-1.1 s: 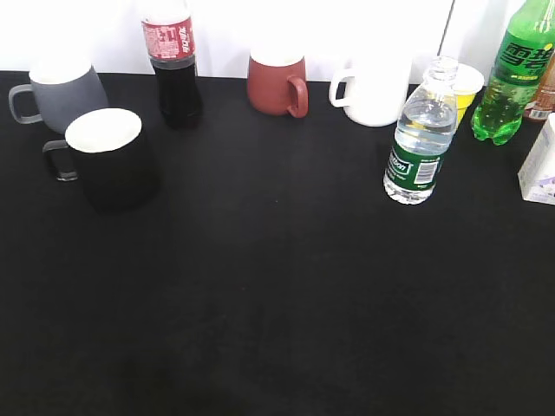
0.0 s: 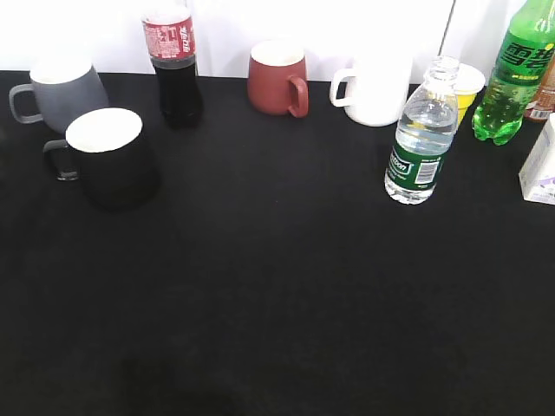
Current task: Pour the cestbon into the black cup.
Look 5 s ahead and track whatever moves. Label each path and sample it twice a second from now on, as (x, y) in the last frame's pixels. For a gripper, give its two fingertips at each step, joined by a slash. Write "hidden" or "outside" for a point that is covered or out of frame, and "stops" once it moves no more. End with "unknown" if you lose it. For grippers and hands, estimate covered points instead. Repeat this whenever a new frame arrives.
black mug with white interior: (109, 159) (117, 157) (124, 156) (139, 153) (163, 148) (176, 147) (176, 150) (177, 153) (220, 150) (311, 148) (346, 154)
clear Cestbon water bottle with green label: (421, 134) (421, 134) (421, 134) (421, 134) (421, 134) (421, 134) (421, 134) (423, 132) (436, 93) (457, 40) (465, 43)
robot's left gripper: outside (17, 171)/(61, 171) (39, 151)/(77, 152) (101, 127)/(105, 128) (144, 111)/(148, 113) (144, 114)/(148, 116) (144, 116)/(148, 117) (144, 119)/(148, 120) (158, 126)/(162, 128) (291, 79)/(296, 82) (309, 103)/(314, 106)
robot's right gripper: outside outside outside outside outside (546, 98)/outside (428, 169)/(481, 163) (392, 147)/(440, 141) (389, 144)/(425, 136) (421, 58)/(457, 10) (427, 55)/outside

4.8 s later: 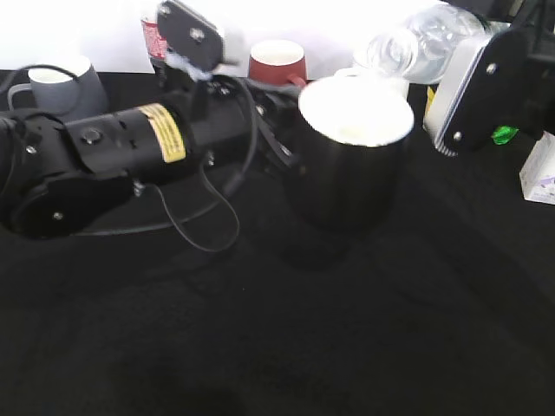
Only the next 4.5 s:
black mug with white interior: (346, 153) (346, 156) (347, 160) (274, 138) (152, 99) (152, 139) (152, 147) stops
clear Cestbon water bottle with green label: (464, 48) (466, 36) (468, 25) (469, 20) (471, 17) (471, 17) (478, 60) (438, 117) (427, 128) (427, 128)
robot's left gripper: (307, 101)/(312, 104) (309, 104)/(314, 106) (306, 113)/(310, 116) (268, 53)/(273, 54) (107, 71)/(112, 72) (109, 126)/(120, 126) (61, 118)/(84, 121) (52, 86)/(77, 93) (6, 179)/(33, 180) outside
robot's right gripper: (424, 55)/outside (432, 50)/outside (449, 18)/outside (435, 6)/outside (427, 18)/outside (427, 18)/outside (451, 28)/(498, 20) (395, 141)/(432, 135) (424, 177)/(474, 170) outside

